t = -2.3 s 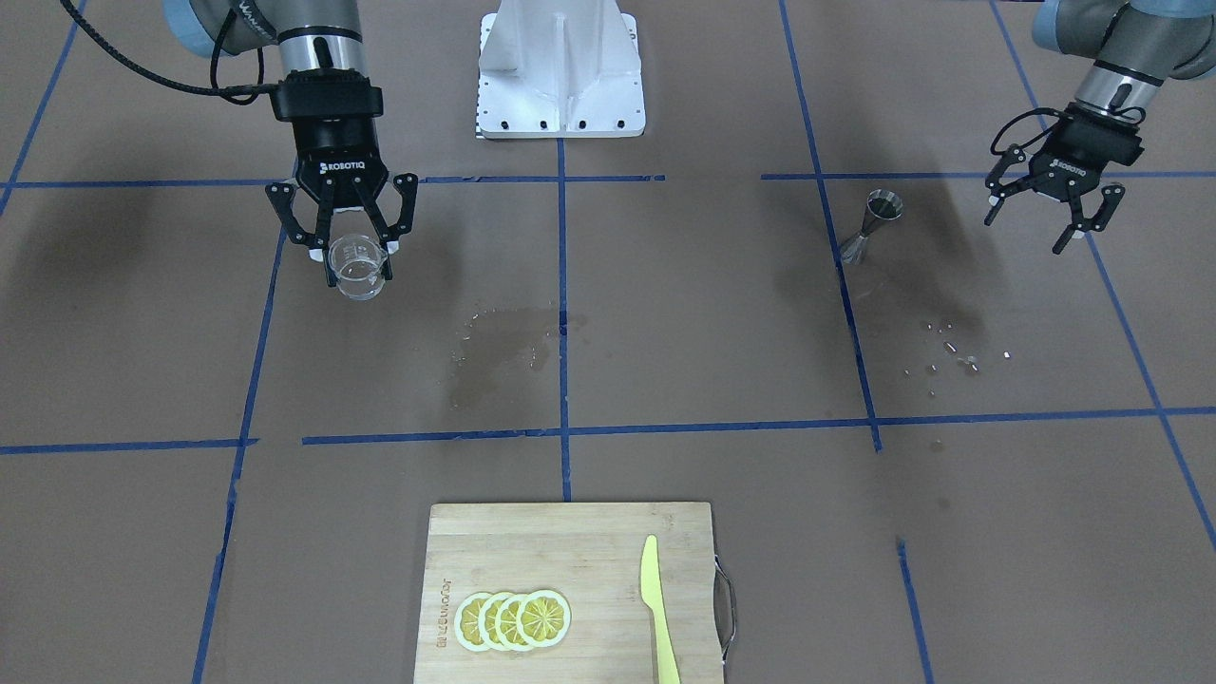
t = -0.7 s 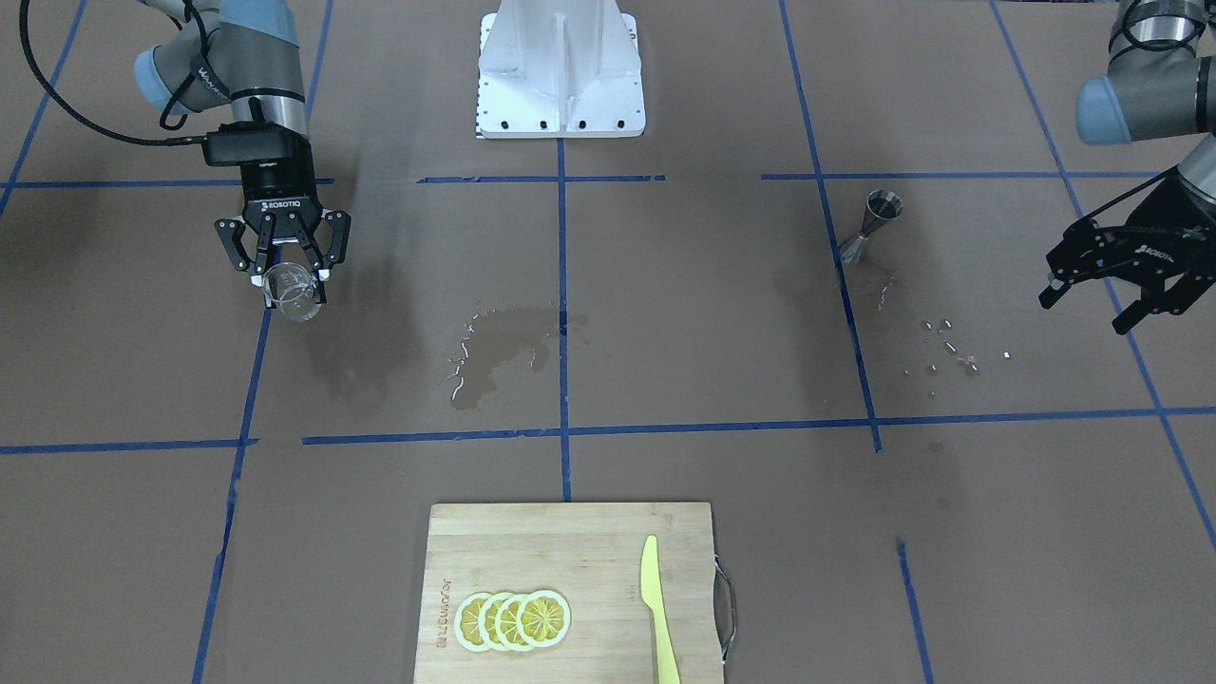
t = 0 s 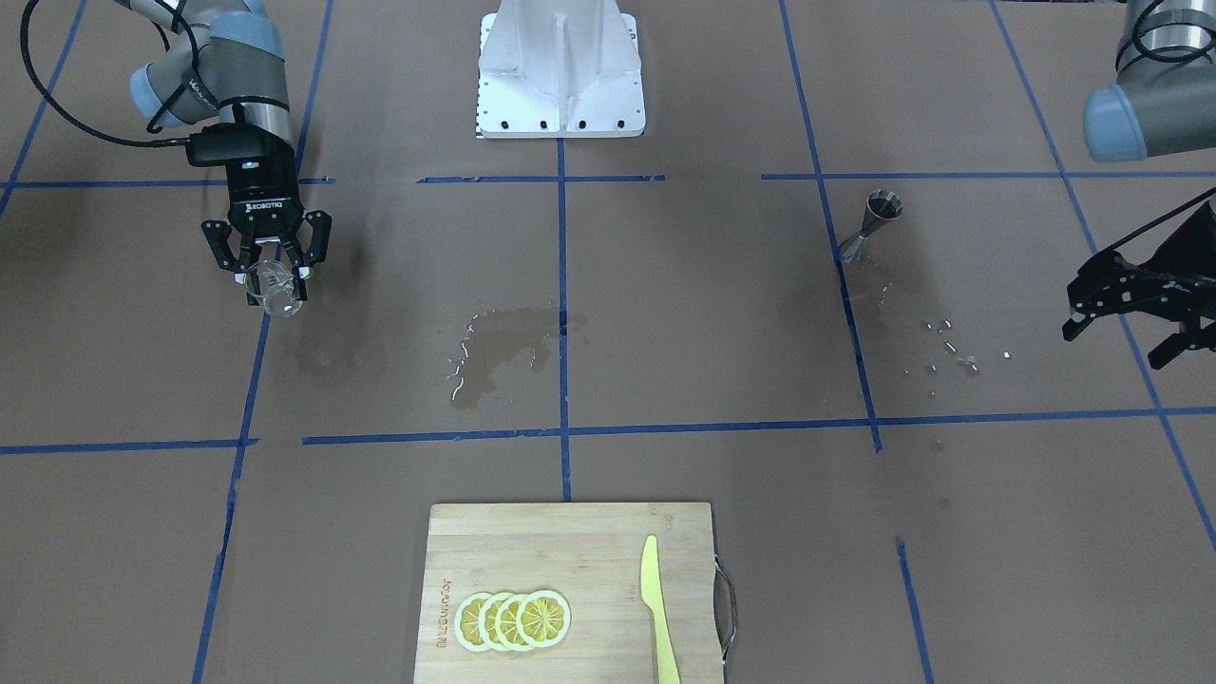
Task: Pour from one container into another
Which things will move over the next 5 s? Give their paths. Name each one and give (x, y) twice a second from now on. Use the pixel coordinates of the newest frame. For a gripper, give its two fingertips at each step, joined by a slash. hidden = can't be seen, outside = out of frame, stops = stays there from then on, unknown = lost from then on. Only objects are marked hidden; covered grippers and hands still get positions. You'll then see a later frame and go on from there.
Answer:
robot's right gripper: (298, 300)/(258, 304) (304, 294)/(265, 297) (311, 290)/(272, 294) (306, 296)/(268, 298) (303, 298)/(266, 301) (303, 298)/(266, 301) (302, 299)/(265, 301) (304, 298)/(267, 301) (312, 293)/(262, 297) (321, 287)/(257, 293) (320, 280)/(254, 289)

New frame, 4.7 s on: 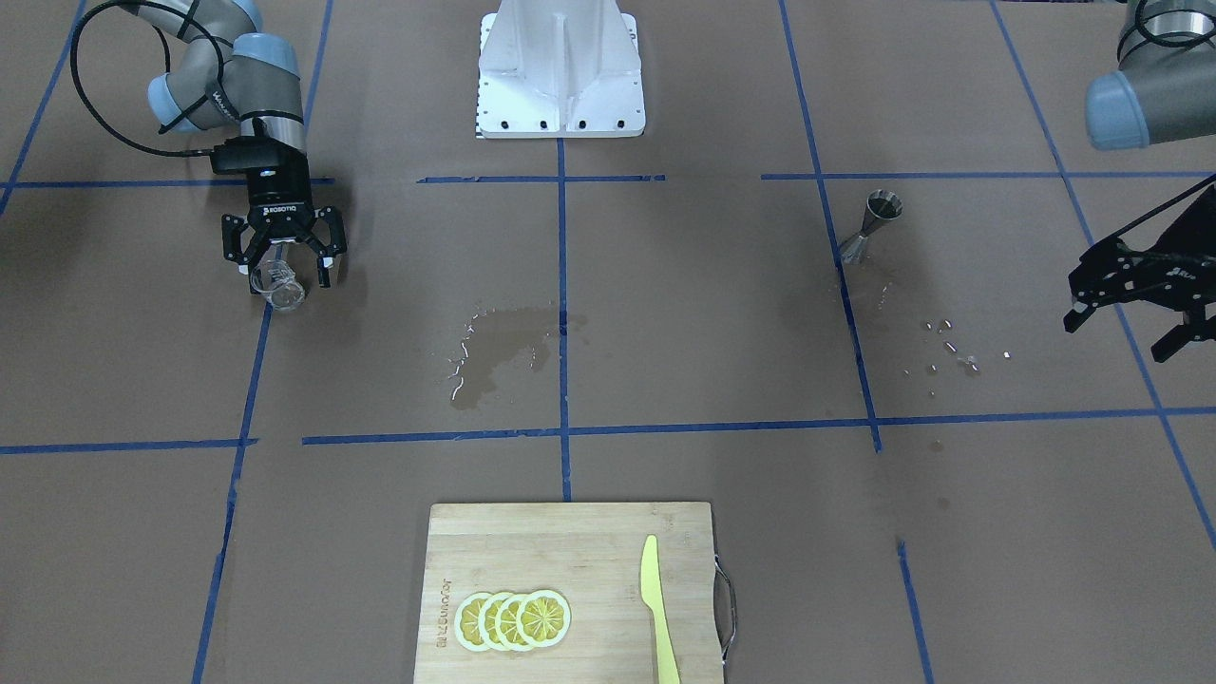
robot's left gripper: (1152, 356)/(1070, 328) (1152, 356)/(1070, 328) (1152, 356)/(1070, 328) (1156, 351)/(1075, 325) (1173, 340)/(1093, 313) outside/(1142, 298) outside/(1143, 265) outside/(1182, 247) outside/(1180, 244) outside/(1177, 242) outside/(1173, 241)
robot's right gripper: (320, 287)/(257, 293) (315, 274)/(250, 284) (281, 231)/(215, 246) (228, 193)/(164, 212) (93, 206)/(22, 226) outside outside outside outside outside outside

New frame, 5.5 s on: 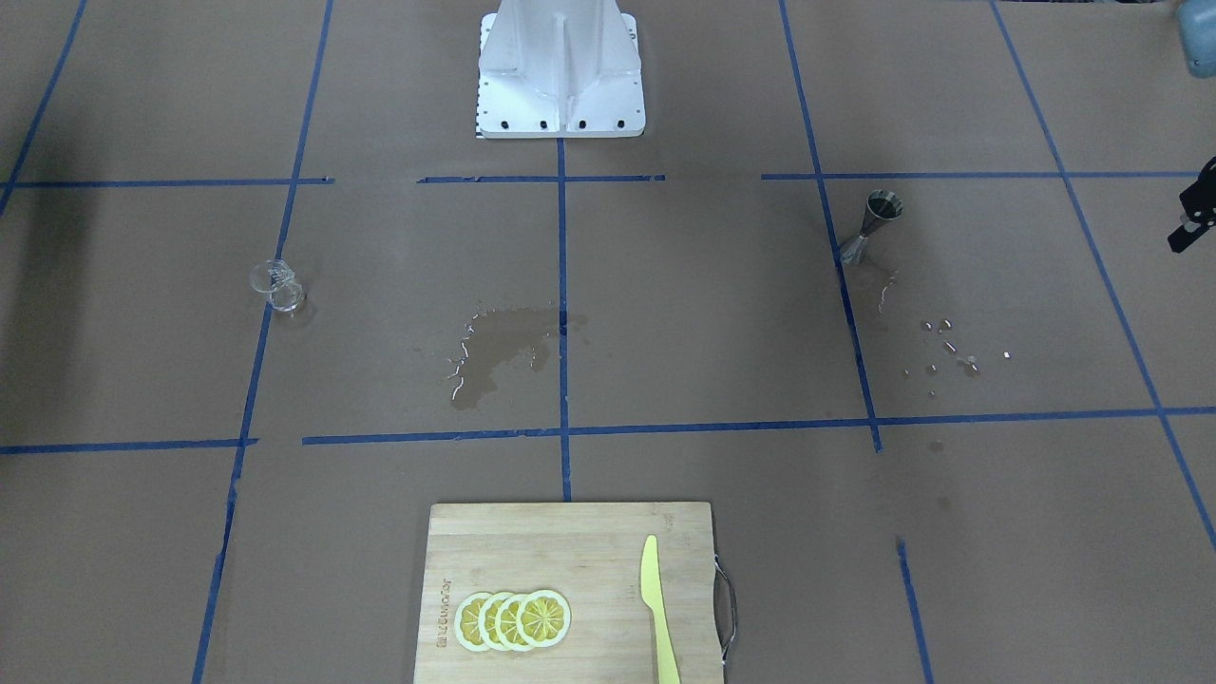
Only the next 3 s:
robot's left gripper: outside/(1176, 248) outside/(1180, 249) outside/(1180, 249) outside/(1180, 248) outside/(1196, 244) outside outside

